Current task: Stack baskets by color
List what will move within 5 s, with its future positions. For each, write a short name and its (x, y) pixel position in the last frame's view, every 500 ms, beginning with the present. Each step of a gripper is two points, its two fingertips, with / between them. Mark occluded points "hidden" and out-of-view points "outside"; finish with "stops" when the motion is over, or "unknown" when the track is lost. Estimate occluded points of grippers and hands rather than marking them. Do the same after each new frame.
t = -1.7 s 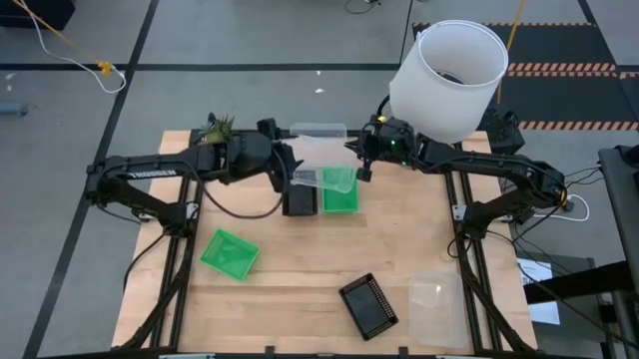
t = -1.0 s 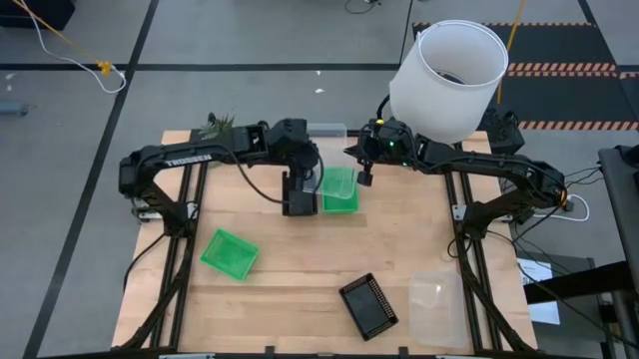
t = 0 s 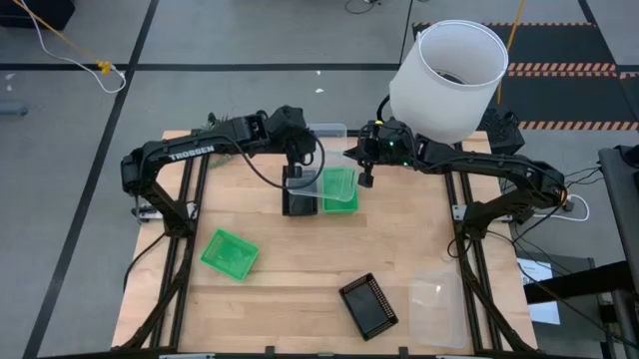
clear plastic container: (323, 169) (323, 167) (316, 151) (314, 135) stops
robot's left gripper: (310, 139)/(310, 149) (307, 145)/(307, 145) (298, 130)/(298, 130) (298, 108)/(298, 109) (301, 112)/(301, 112) stops
robot's right gripper: (343, 153)/(343, 153) (342, 153)/(342, 151) (355, 165)/(359, 149) (367, 188)/(369, 173) stops

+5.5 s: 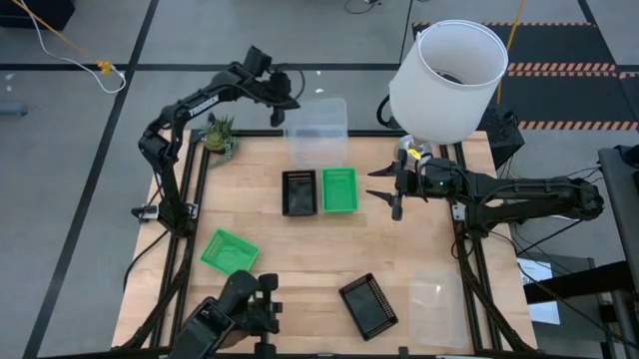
clear plastic container: (316, 127) (319, 134) (317, 137) stops
robot's left gripper: (299, 108)/(299, 108) (303, 115)/(303, 115) (302, 118)/(302, 119) (300, 117)/(300, 118) (299, 116)/(299, 120) (300, 126)/(301, 131) (295, 169)/(296, 175) (294, 201)/(294, 207) (301, 207)/(302, 214) (301, 220)/(301, 226) (303, 226)/(303, 233)
robot's right gripper: (366, 190)/(368, 175) (366, 189)/(368, 175) (366, 189)/(368, 175) (366, 190)/(368, 175) (366, 190)/(368, 175) (366, 185)/(369, 171) (350, 197)/(354, 184) (363, 252)/(365, 238) (401, 298)/(401, 283) (428, 342)/(427, 326) (437, 352)/(435, 336)

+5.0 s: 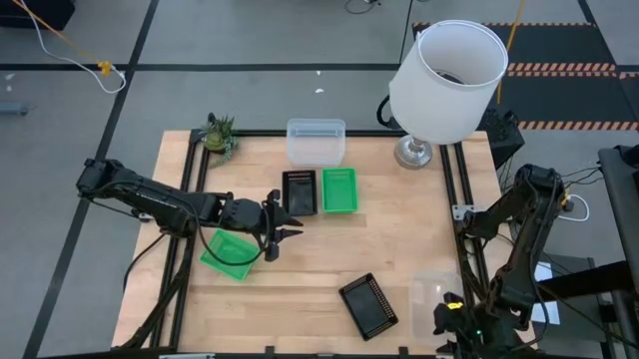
clear plastic container: (437, 308) (438, 308) (436, 298) (429, 271) (395, 237) (355, 221) (335, 209) (332, 196) (327, 197) (324, 197) (320, 187)
robot's left gripper: (303, 226)/(303, 233) (305, 224)/(304, 231) (306, 221)/(306, 228) (306, 219)/(306, 225) (311, 198)/(311, 205) (298, 197)/(298, 205) (301, 209)/(302, 227) (312, 208)/(311, 225) (309, 210)/(307, 219) (307, 213)/(306, 214) (304, 203)/(304, 204)
robot's right gripper: (437, 352)/(435, 336) (434, 357)/(432, 341) (430, 340)/(430, 336) (429, 304)/(429, 304) (402, 269)/(402, 269) (381, 238)/(381, 238) (363, 225)/(363, 225) (359, 219)/(359, 219) (354, 219)/(354, 219) (351, 218)/(349, 216) (353, 219)/(346, 204)

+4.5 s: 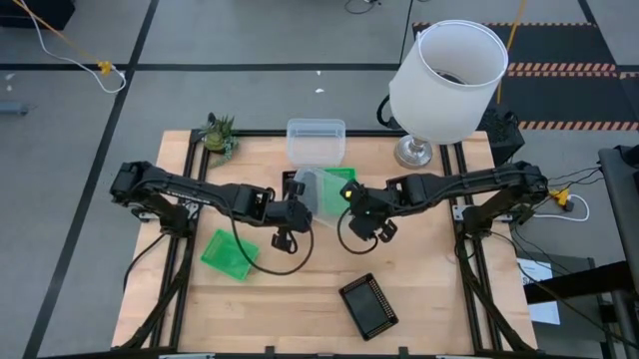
clear plastic container: (324, 197) (320, 187) (318, 183) (314, 183) (314, 179) (316, 173) (317, 165) (319, 158) (322, 149) (323, 137) (319, 123)
robot's left gripper: (307, 213)/(306, 214) (304, 203)/(304, 204) (303, 204)/(303, 204) (303, 204)/(303, 204) (303, 199)/(303, 199) (312, 192)/(312, 192) (314, 185)/(314, 186) (314, 186)/(314, 186) (317, 181)/(317, 183) (305, 151)/(311, 168) (265, 136)/(272, 145)
robot's right gripper: (351, 218)/(349, 216) (353, 219)/(346, 204) (343, 218)/(339, 210) (340, 208)/(339, 207) (337, 198)/(335, 190) (333, 189)/(334, 181) (330, 188)/(330, 181) (332, 184)/(333, 179) (332, 174)/(332, 174) (333, 161)/(333, 161) (330, 139)/(330, 139)

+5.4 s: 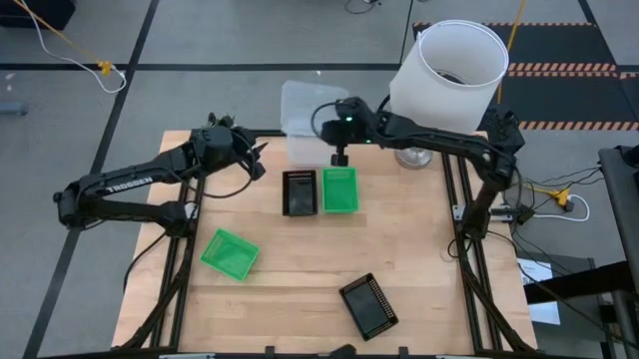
clear plastic container: (315, 111) (311, 127) (313, 131) (315, 131) (316, 132) (316, 133) (316, 134) (316, 137) stops
robot's left gripper: (263, 135)/(268, 143) (262, 136)/(268, 144) (263, 135)/(268, 143) (263, 135)/(268, 143) (263, 135)/(269, 143) (263, 135)/(269, 143) (263, 135)/(269, 143) (263, 135)/(268, 143) (263, 135)/(268, 144) (263, 135)/(269, 143) (274, 152)/(277, 161)
robot's right gripper: (321, 134)/(321, 134) (320, 149)/(320, 149) (322, 148)/(322, 148) (325, 147)/(325, 147) (325, 151)/(325, 151) (325, 151)/(325, 150) (323, 150)/(323, 148) (320, 153)/(321, 145) (330, 170)/(330, 163) (333, 164)/(333, 159) (337, 189)/(337, 184)

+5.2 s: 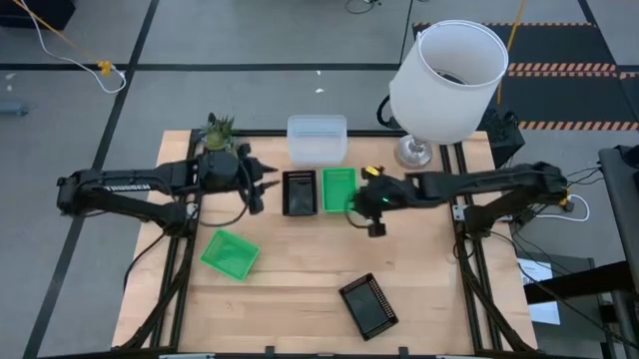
green plastic basket: (230, 254) (230, 254) (230, 254) (230, 254) (228, 252) (229, 244) (237, 232) (274, 205) (305, 183) (310, 184) (315, 185)
robot's left gripper: (278, 170)/(280, 180) (276, 216)/(278, 226) (267, 254)/(270, 263) (245, 260)/(249, 269) (243, 262)/(247, 271) (243, 267)/(243, 269) (241, 251)/(241, 252) (281, 216)/(281, 216) (305, 207)/(305, 208) (316, 210)/(316, 210) (320, 209)/(320, 210)
robot's right gripper: (349, 207)/(349, 201) (362, 205)/(363, 199) (361, 217)/(361, 211) (355, 221)/(355, 215) (356, 221)/(355, 215) (355, 220)/(355, 215) (347, 222)/(347, 216) (325, 224)/(326, 218) (324, 218)/(326, 207) (327, 210)/(329, 201) (328, 207)/(328, 206)

